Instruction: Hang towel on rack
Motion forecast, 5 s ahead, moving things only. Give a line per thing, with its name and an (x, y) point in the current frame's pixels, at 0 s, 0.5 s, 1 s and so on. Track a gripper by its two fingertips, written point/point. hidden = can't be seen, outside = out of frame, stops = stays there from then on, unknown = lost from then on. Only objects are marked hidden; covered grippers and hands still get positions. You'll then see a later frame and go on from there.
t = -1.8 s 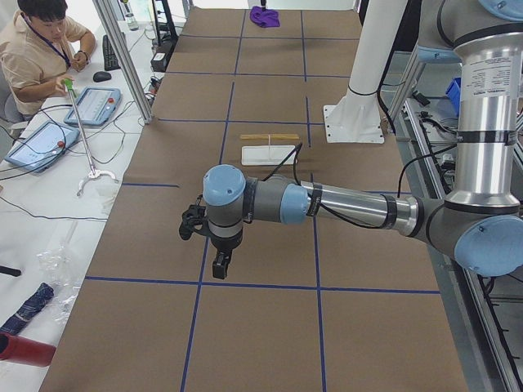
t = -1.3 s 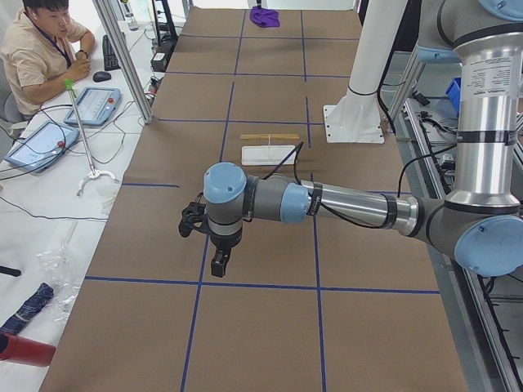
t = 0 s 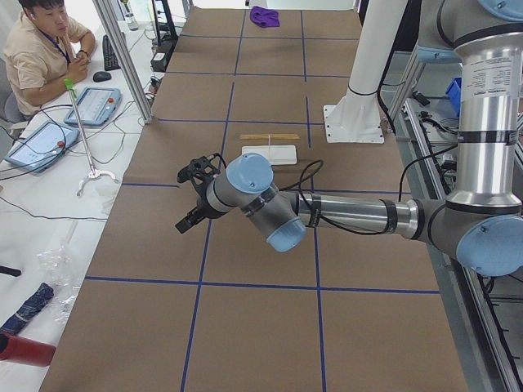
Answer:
purple towel: (264, 17) (264, 17) (264, 17) (264, 17) (264, 17) (264, 17) (264, 17) (263, 17) (261, 17) (252, 19) (239, 22)
robot's left gripper: (182, 225)/(206, 207) (183, 222)/(207, 204) (183, 220)/(207, 203) (183, 220)/(207, 202) (183, 220)/(207, 202) (183, 219)/(207, 202) (183, 219)/(207, 202) (184, 220)/(208, 203) (184, 220)/(208, 203) (185, 218)/(209, 201) (194, 201)/(211, 180)
robot's right gripper: (248, 9)/(246, 2) (261, 18)/(258, 10) (273, 25)/(268, 17) (277, 24)/(272, 18) (276, 23)/(272, 17) (279, 24)/(275, 18) (280, 24)/(277, 19) (277, 22)/(277, 22) (267, 12)/(267, 12) outside outside

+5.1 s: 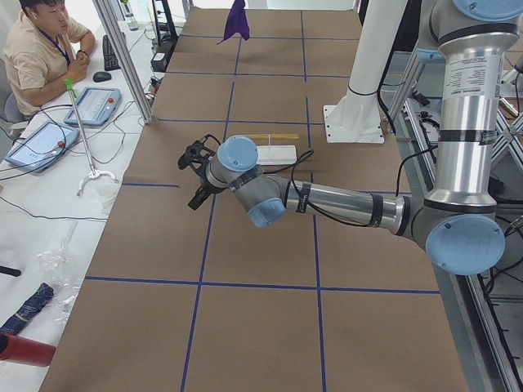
purple towel: (236, 22) (237, 50) (246, 72) (250, 81) (253, 86) (253, 93) (250, 104) (254, 121) (257, 132) hidden hidden
robot's left gripper: (196, 193)/(211, 172) (209, 142)/(214, 119) (226, 104)/(222, 86) (243, 92)/(236, 78) (250, 84)/(244, 70) (248, 77)/(247, 74) (249, 81)/(249, 81) (254, 104)/(254, 104) (260, 135)/(260, 134) (257, 155)/(257, 154) (245, 174)/(250, 160)
robot's right gripper: outside (239, 27)/(239, 26) (248, 48)/(248, 48) (253, 51)/(253, 51) (255, 51)/(254, 51) (255, 51)/(255, 51) (264, 61)/(260, 59) (261, 62)/(255, 54) (254, 53)/(248, 43) (253, 46)/(247, 35) (256, 37)/(252, 26)

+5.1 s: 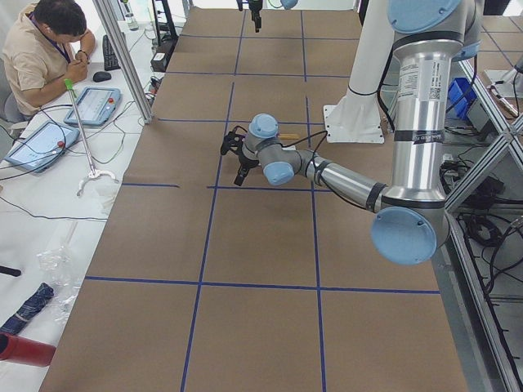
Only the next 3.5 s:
robot's left gripper: (240, 181)/(247, 164) (213, 214)/(227, 196) (216, 258)/(225, 233) (230, 291)/(239, 263) (229, 289)/(239, 261) (226, 282)/(237, 255) stops
robot's right gripper: (257, 35)/(253, 24) (260, 18)/(258, 9) (268, 8)/(267, 1) stops

